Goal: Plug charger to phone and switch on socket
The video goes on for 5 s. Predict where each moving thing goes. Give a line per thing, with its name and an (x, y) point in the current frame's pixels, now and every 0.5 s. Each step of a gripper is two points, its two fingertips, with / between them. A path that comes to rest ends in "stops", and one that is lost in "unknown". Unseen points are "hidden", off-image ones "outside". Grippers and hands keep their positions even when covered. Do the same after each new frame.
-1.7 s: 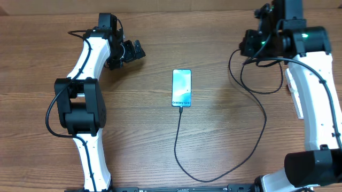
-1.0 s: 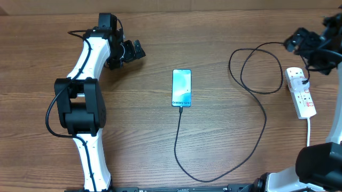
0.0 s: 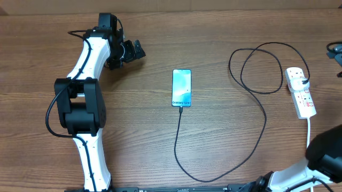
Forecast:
robot's right gripper: (336, 59)/outside (339, 69)/outside (333, 75)/outside (335, 75)/outside (334, 76)/outside (333, 77)/outside (331, 80)/outside (325, 86)/outside (319, 90)/(335, 111) stops

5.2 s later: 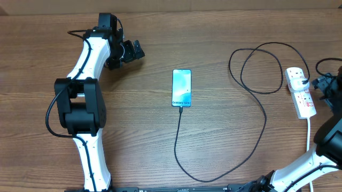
robot's right gripper: (317, 90)/(333, 111) (315, 92)/(332, 113) (316, 91)/(332, 112) (317, 90)/(333, 111) (318, 89)/(334, 109) (313, 88)/(330, 108) (311, 89)/(329, 109) (312, 91)/(329, 111) (313, 91)/(330, 111) (311, 93)/(327, 113) (310, 92)/(327, 113)

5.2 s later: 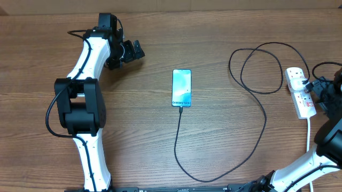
robot's right gripper: (310, 92)/(326, 113) (314, 88)/(330, 108) (314, 88)/(330, 108) (311, 92)/(327, 112) (312, 90)/(329, 110) (312, 90)/(328, 111) (311, 91)/(327, 112) (309, 92)/(325, 112) (308, 92)/(324, 113) (307, 92)/(322, 112) (304, 93)/(319, 114)

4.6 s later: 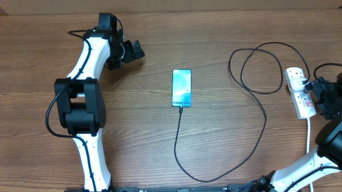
robot's right gripper: (305, 92)/(321, 113) (304, 94)/(319, 114) (313, 89)/(328, 110) (312, 89)/(326, 110) (306, 93)/(319, 114) (306, 93)/(320, 114) (311, 92)/(325, 113) (310, 91)/(325, 112) (308, 91)/(324, 111) (306, 92)/(322, 112) (304, 94)/(320, 114)

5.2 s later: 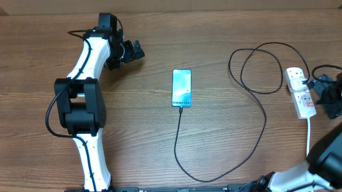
robot's left gripper: (123, 64)/(142, 55) (123, 64)/(142, 55) (123, 64)/(142, 55) (123, 64)/(142, 55) (123, 64)/(142, 55) (123, 64)/(142, 55) (123, 64)/(142, 55) (123, 64)/(142, 55) (116, 36)/(140, 27) (106, 23)/(133, 14) (94, 39)/(123, 29)
robot's right gripper: (311, 89)/(327, 110) (313, 87)/(328, 111) (282, 80)/(302, 99) (249, 91)/(271, 104) (235, 91)/(260, 98) stops

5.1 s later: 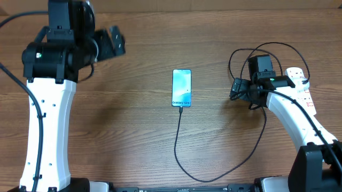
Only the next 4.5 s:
robot's left gripper: (90, 52)/(120, 42) (88, 74)/(118, 65) (97, 81)/(124, 73) (104, 88)/(129, 81) (110, 99)/(134, 94) (120, 97)/(144, 103) (122, 102)/(145, 109) (122, 107)/(145, 114) (119, 115)/(142, 119) (116, 121)/(140, 124)

